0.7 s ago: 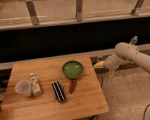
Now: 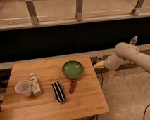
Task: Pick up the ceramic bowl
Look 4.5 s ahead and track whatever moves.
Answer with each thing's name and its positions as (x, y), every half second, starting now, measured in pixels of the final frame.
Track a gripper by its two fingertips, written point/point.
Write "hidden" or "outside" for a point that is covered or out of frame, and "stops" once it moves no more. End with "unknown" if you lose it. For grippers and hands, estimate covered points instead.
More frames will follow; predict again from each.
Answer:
robot's right gripper: (95, 68)/(109, 76) (95, 68)/(109, 76) (95, 68)/(109, 76) (95, 68)/(109, 75) (85, 67)/(98, 73) (85, 68)/(99, 73) (73, 71)/(87, 75) (73, 71)/(86, 75) (78, 74)/(86, 77) (79, 75)/(82, 76)

